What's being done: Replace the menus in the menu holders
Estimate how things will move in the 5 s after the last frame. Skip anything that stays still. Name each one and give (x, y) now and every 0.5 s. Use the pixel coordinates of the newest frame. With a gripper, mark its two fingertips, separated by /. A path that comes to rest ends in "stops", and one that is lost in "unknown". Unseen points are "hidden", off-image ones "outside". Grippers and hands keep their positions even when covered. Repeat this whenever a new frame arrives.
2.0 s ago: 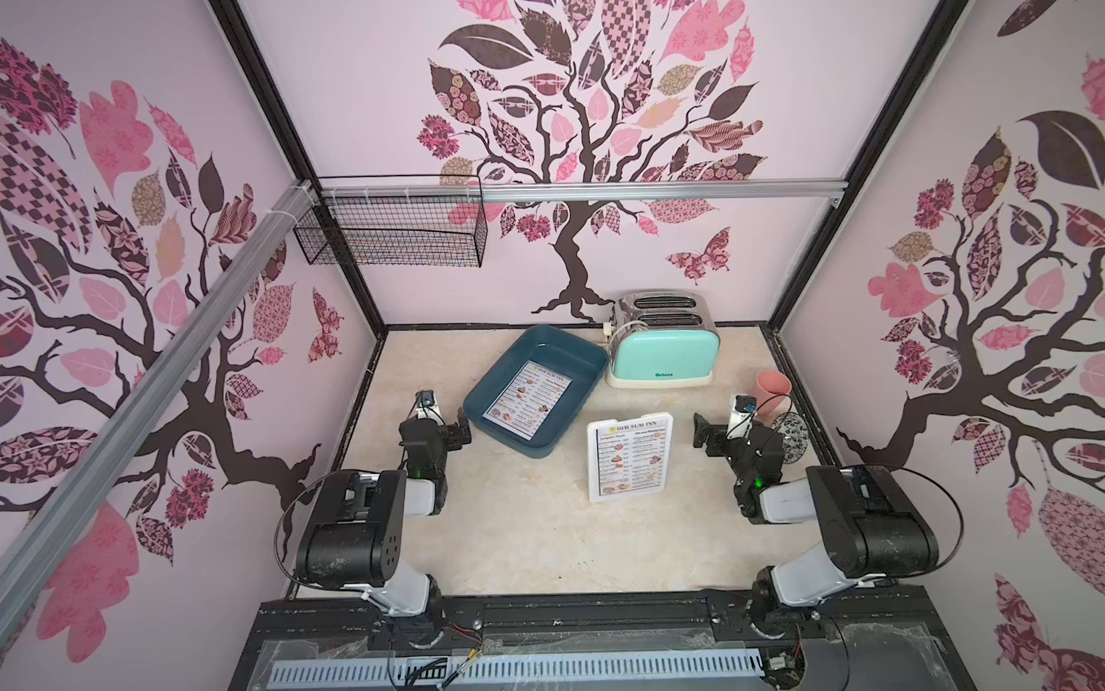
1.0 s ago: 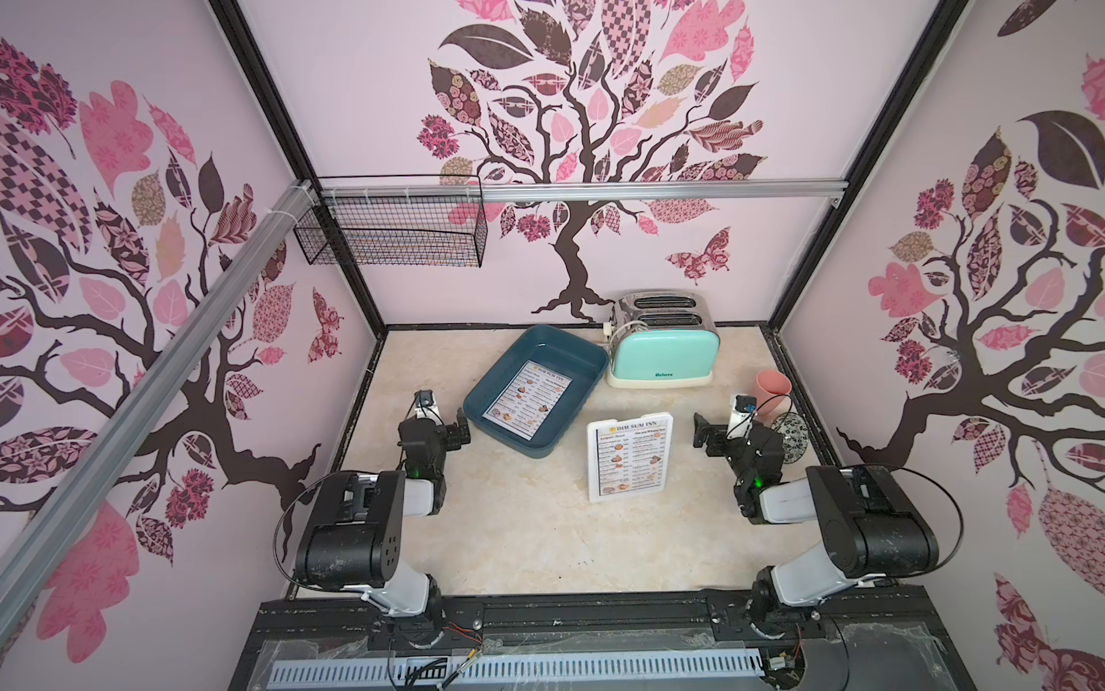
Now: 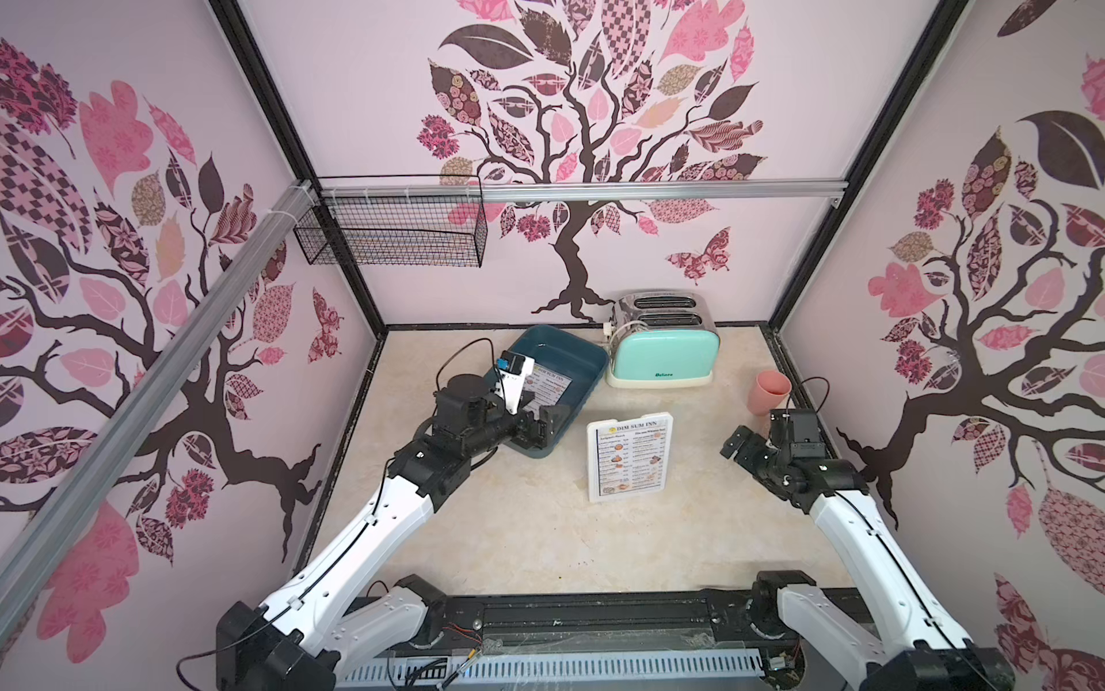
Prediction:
robot's left gripper: (536, 396)/(570, 411) (572, 426)/(599, 440) (599, 441)/(615, 452) (602, 456)/(620, 472) (612, 420)/(630, 426) (625, 430)/(641, 435) (625, 429)/(640, 434) (622, 428)/(637, 435) (625, 433)/(637, 438) (628, 434)/(639, 438) (632, 427)/(642, 431)
robot's right gripper: (726, 440)/(764, 466) (683, 460)/(720, 481) (672, 451)/(708, 471) (671, 438)/(709, 457) (683, 447)/(723, 464) (683, 453)/(724, 471) (672, 463)/(709, 481) (668, 463)/(704, 481) (662, 464)/(699, 481) stops

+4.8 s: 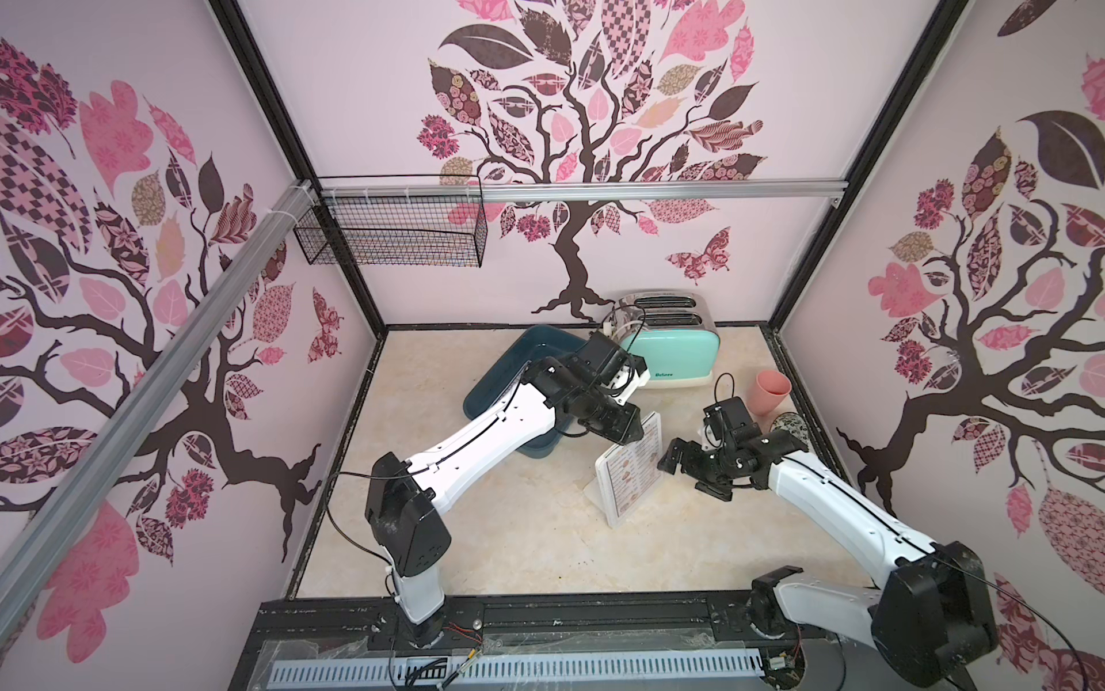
dim sum menu sheet: (632, 466) (632, 466) (632, 465) (630, 465) (630, 456) (627, 446) (627, 443) (621, 398) (576, 432) (548, 519) (534, 555)
robot's left gripper: (630, 431)/(640, 435) (628, 420)/(644, 426) (619, 428)/(631, 432) (626, 430)/(628, 431) (627, 418)/(628, 418) (612, 405)/(635, 416) (613, 415)/(617, 416) (611, 384)/(612, 385) (570, 385)/(571, 385) (530, 540)/(530, 541) (536, 522)/(536, 522)
robot's right gripper: (657, 463)/(693, 480) (656, 462)/(692, 478) (656, 463)/(692, 479) (656, 463)/(692, 479) (659, 459)/(697, 474) (663, 453)/(701, 466) (663, 453)/(702, 466) (667, 445)/(707, 458) (682, 428)/(724, 438) stops

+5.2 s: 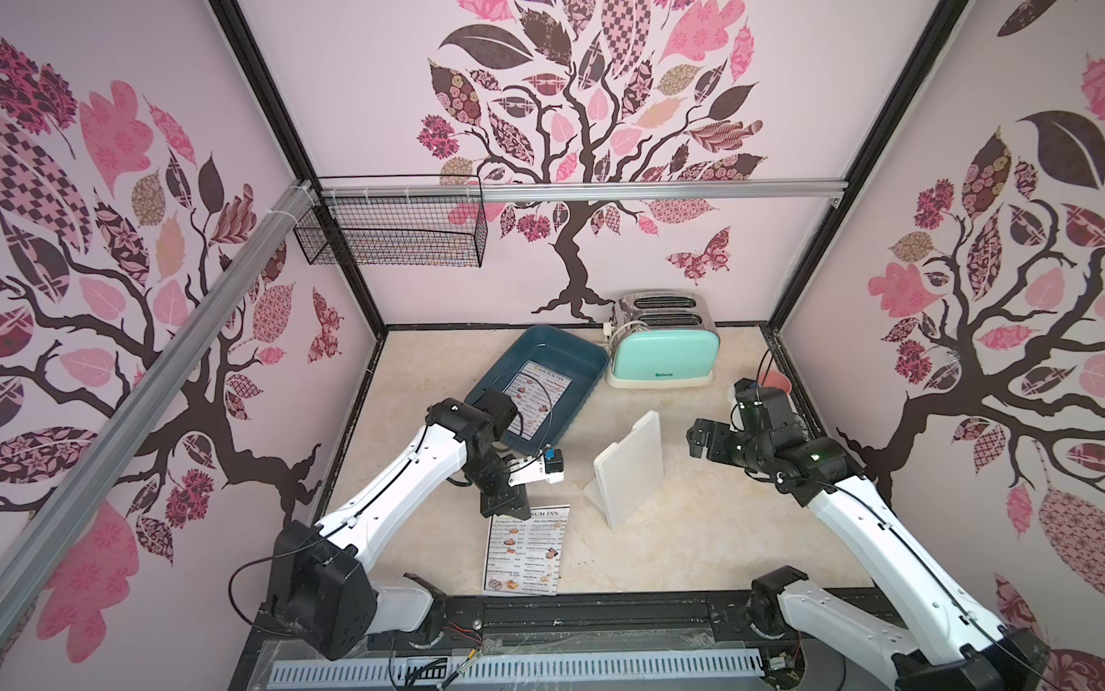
dim sum menu sheet: (527, 549) (523, 539) (526, 516) (533, 527) stops
dim sum menu sheet: (527, 399) (527, 399) (527, 399) (527, 399) (527, 399) (527, 399) (527, 399) (528, 401) (504, 407) (506, 420) (504, 427)
dark teal plastic tray: (535, 390) (535, 390) (535, 390) (535, 390) (535, 390) (535, 390) (535, 390) (538, 392) (515, 400) (518, 418) (514, 425)
robot's left gripper: (526, 516)/(526, 516) (524, 496)/(524, 496) (523, 476)/(523, 477) (521, 476)/(525, 489) (494, 392)/(522, 404) (462, 437)/(486, 412) (474, 439)/(488, 422) (478, 425)/(479, 423) (441, 426)/(443, 424) (438, 428)/(441, 427) (430, 431)/(438, 428)
robot's right gripper: (687, 432)/(730, 438) (688, 433)/(732, 440) (688, 432)/(732, 440) (688, 432)/(732, 440) (682, 428)/(726, 434) (679, 418)/(723, 423) (681, 417)/(725, 421) (674, 398)/(718, 401) (612, 370)/(652, 367) (508, 383)/(548, 372) (500, 399)/(534, 388)

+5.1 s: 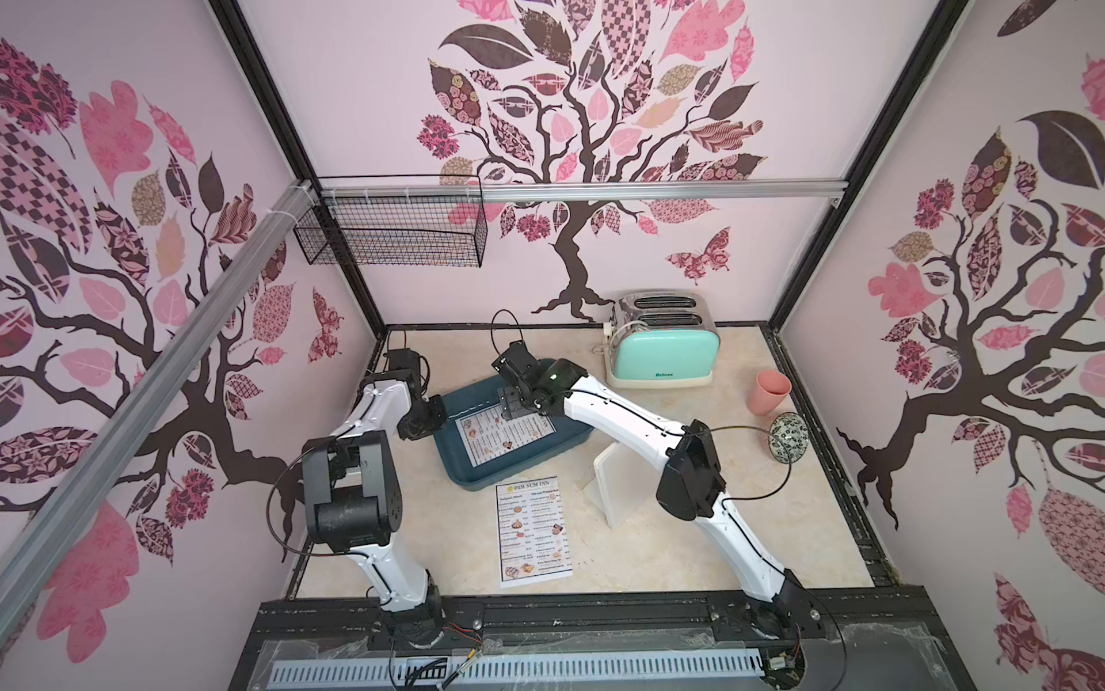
dim sum menu sheet: (504, 428) (525, 425) (533, 417) (535, 415) (534, 415) (532, 416) (527, 418) (522, 422) (516, 426) (513, 425) (507, 417)
dark teal plastic tray: (513, 427) (535, 423) (545, 414) (546, 411) (550, 411) stops
robot's left gripper: (431, 431)/(439, 427) (454, 423)/(457, 422) (464, 416)/(468, 415) (466, 413)/(469, 411) (468, 415)/(475, 412) (476, 415)/(486, 410) (484, 413)/(500, 404) (484, 413)/(501, 404) (483, 414)/(500, 405) (477, 401)/(492, 395) (480, 401)/(480, 400)
robot's right gripper: (506, 398)/(537, 387) (545, 389)/(567, 381) (577, 376)/(586, 373) (583, 390)/(584, 390) (580, 395)/(582, 394) (570, 399)/(572, 398) (563, 403)/(565, 402) (546, 410)/(549, 409) (531, 421)/(534, 420) stops

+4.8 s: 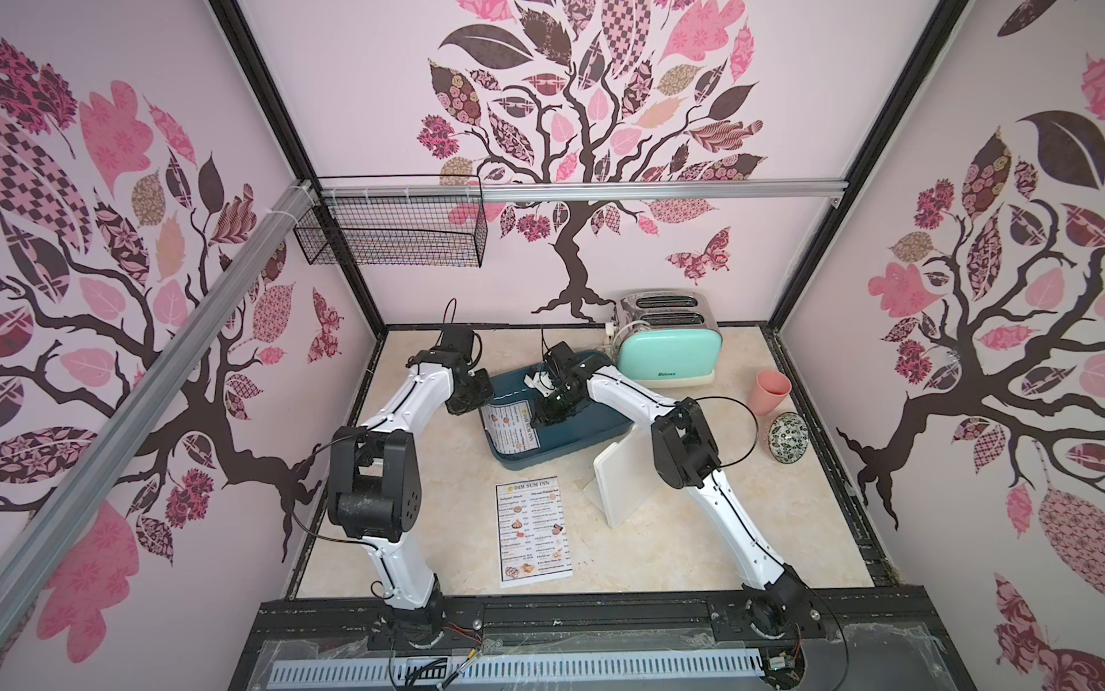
dim sum menu sheet: (513, 427) (498, 404) (493, 347) (534, 328) (542, 322) (538, 315) (553, 314) (556, 321) (609, 327) (696, 338) (714, 348)
robot's left gripper: (481, 401)/(484, 400) (477, 386)/(478, 385) (482, 321)/(483, 321) (524, 304)/(524, 303) (532, 301)/(532, 300) (530, 296)/(530, 295) (525, 301)/(525, 300) (522, 307)/(522, 306) (487, 352)/(500, 333) (557, 431)/(579, 445) (597, 467)/(608, 478)
robot's right gripper: (531, 421)/(534, 420) (539, 395)/(560, 391) (581, 329)/(613, 334) (599, 342)/(600, 378) (583, 337)/(569, 379) (583, 319)/(563, 356) (593, 306)/(580, 324) (584, 313)/(584, 313) (627, 314)/(627, 314) (702, 335)/(702, 335) (714, 349)/(714, 349)

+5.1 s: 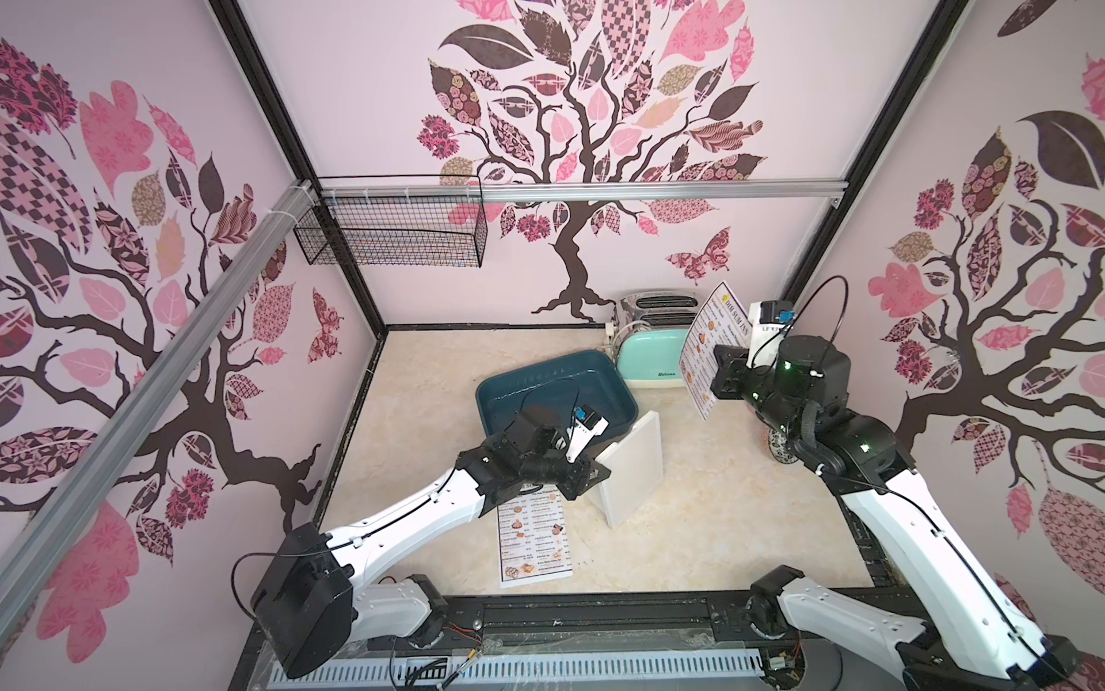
white menu holder: (627, 470) (642, 484) stops
dim sum menu sheet: (716, 349) (727, 339) (713, 366) (697, 396) (660, 412) stops
robot's left gripper: (603, 468)/(610, 475) (610, 466)/(612, 470) (610, 458)/(610, 463) (612, 444)/(610, 466) (586, 447)/(586, 479) stops
robot's right gripper: (718, 347)/(718, 347) (730, 337)/(730, 337) (715, 365)/(715, 365) (700, 398)/(700, 398) (664, 416)/(664, 416) (650, 412)/(650, 412) (656, 406)/(656, 406) stops

